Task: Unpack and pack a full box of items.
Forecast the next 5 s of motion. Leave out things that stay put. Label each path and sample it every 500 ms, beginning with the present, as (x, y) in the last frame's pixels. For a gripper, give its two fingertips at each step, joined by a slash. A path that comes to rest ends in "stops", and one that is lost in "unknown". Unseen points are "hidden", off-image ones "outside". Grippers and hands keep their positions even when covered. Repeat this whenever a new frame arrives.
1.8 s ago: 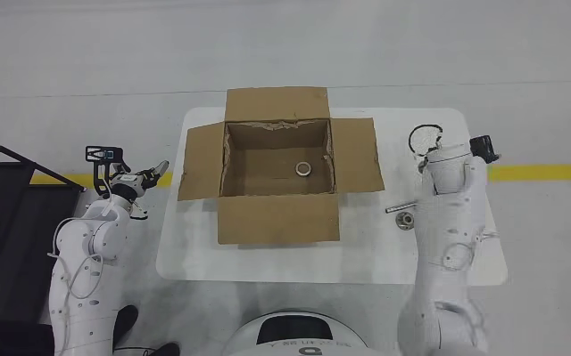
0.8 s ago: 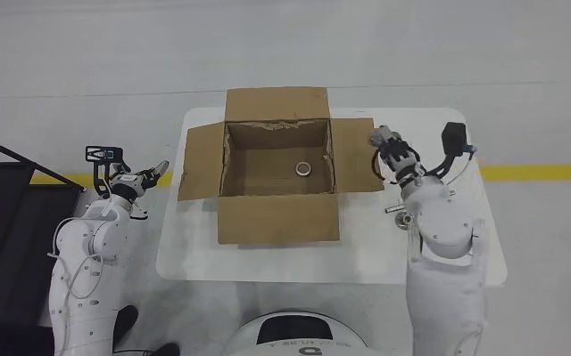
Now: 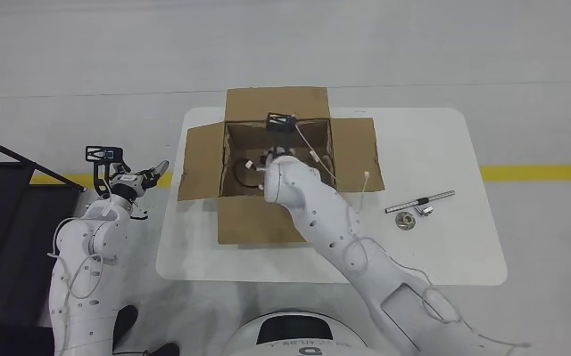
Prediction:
robot's right gripper: (265, 152)/(287, 154) (267, 153)/(288, 157) (270, 155)/(289, 159) (258, 154)/(293, 161) (265, 126)/(310, 146) (406, 136)/(431, 177) (421, 140)/(439, 185) (439, 172)/(462, 218) (438, 201)/(451, 216) (428, 202)/(442, 217) (433, 208)/(437, 213)

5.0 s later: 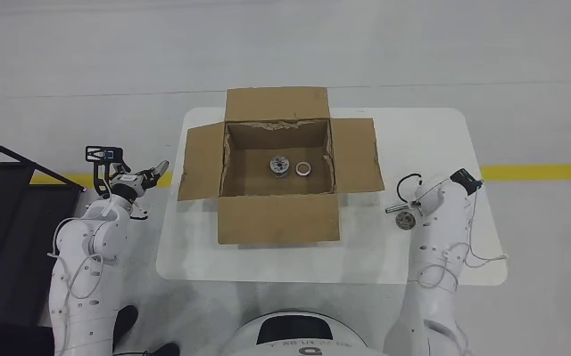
small metal fitting: hidden (441, 201) (419, 189) (413, 161) (333, 142) (297, 160) hidden hidden hidden (317, 186) (317, 186)
robot's right gripper: (433, 208)/(437, 213) (452, 199)/(452, 201) (424, 184)/(424, 186) (423, 150)/(423, 151) (321, 126)/(322, 127) (300, 155)/(302, 155) (302, 169)/(303, 170) (294, 164)/(315, 170) (298, 146)/(331, 162) (396, 150)/(417, 185) (407, 175)/(432, 211)

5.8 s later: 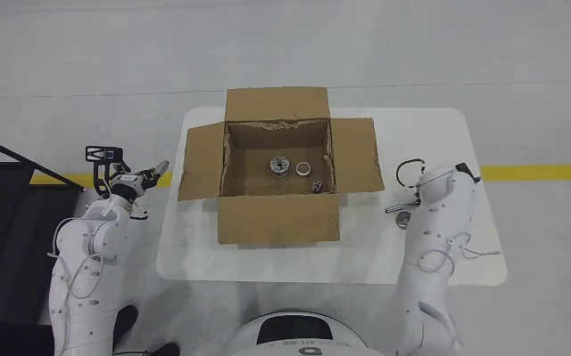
long metal rod: (420, 201) (421, 202) (426, 181) (401, 152) (390, 156) (319, 140) (303, 153) (299, 162) (306, 166) hidden hidden
robot's right gripper: (420, 192)/(428, 206) (421, 199)/(423, 202) (429, 183)/(430, 185) (402, 146)/(402, 147) (390, 150)/(390, 151) (318, 134)/(320, 135) (289, 144)/(291, 145) (300, 158)/(302, 159) (300, 162)/(315, 171) (299, 137)/(325, 152) (382, 149)/(411, 185)

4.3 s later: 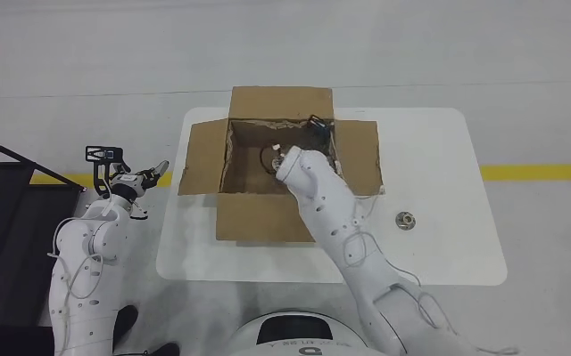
round metal flange: (405, 221) (405, 221) (405, 221) (405, 221) (405, 221) (405, 221) (405, 221) (412, 206) (423, 181) (384, 154) (323, 144)
robot's right gripper: (294, 153)/(314, 165) (359, 131)/(393, 165) (394, 180)/(420, 206) (411, 195)/(430, 213) (399, 208)/(418, 222) (397, 213)/(412, 226) (402, 212)/(412, 221) (401, 211)/(408, 217) (419, 181)/(423, 189) (400, 143)/(404, 151) (309, 141)/(317, 145)

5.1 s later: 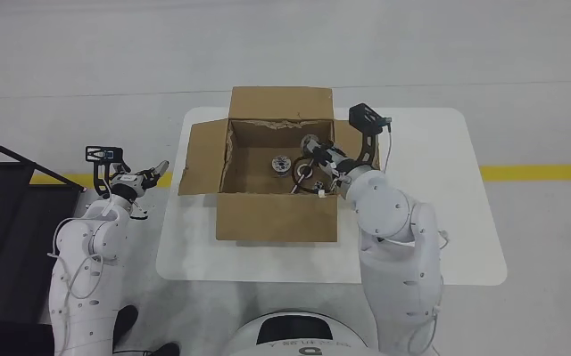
round metal flange: (310, 143) (281, 162) (273, 179) hidden (280, 186) stops
robot's left gripper: (120, 162)/(170, 164) (120, 162)/(170, 164) (120, 162)/(170, 164) (120, 162)/(170, 164) (120, 162)/(170, 164) (124, 169)/(173, 172) (152, 174)/(197, 186) (141, 153)/(189, 164) (176, 147)/(223, 165) (186, 155)/(230, 174) (195, 146)/(241, 168)
robot's right gripper: (309, 141)/(317, 145) (281, 154)/(289, 156) (262, 171)/(271, 171) (272, 175)/(281, 176) (257, 165)/(295, 170) (286, 136)/(332, 149) (318, 135)/(355, 154) stops

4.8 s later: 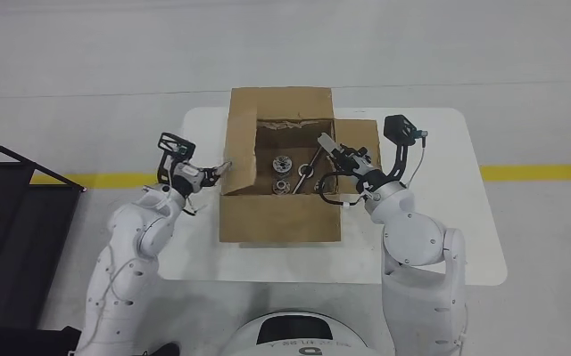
robot's left gripper: (186, 145)/(232, 166) (200, 150)/(244, 173) (197, 148)/(242, 169) (197, 148)/(242, 169) (170, 142)/(219, 156) (157, 153)/(204, 162) stops
robot's right gripper: (318, 135)/(355, 154) (318, 135)/(355, 154) (396, 124)/(405, 160) (375, 127)/(374, 164) (377, 119)/(354, 154) (303, 125)/(318, 157) (302, 131)/(332, 159) (309, 129)/(341, 156) (286, 129)/(321, 153) (303, 96)/(327, 130) (348, 62)/(355, 107)

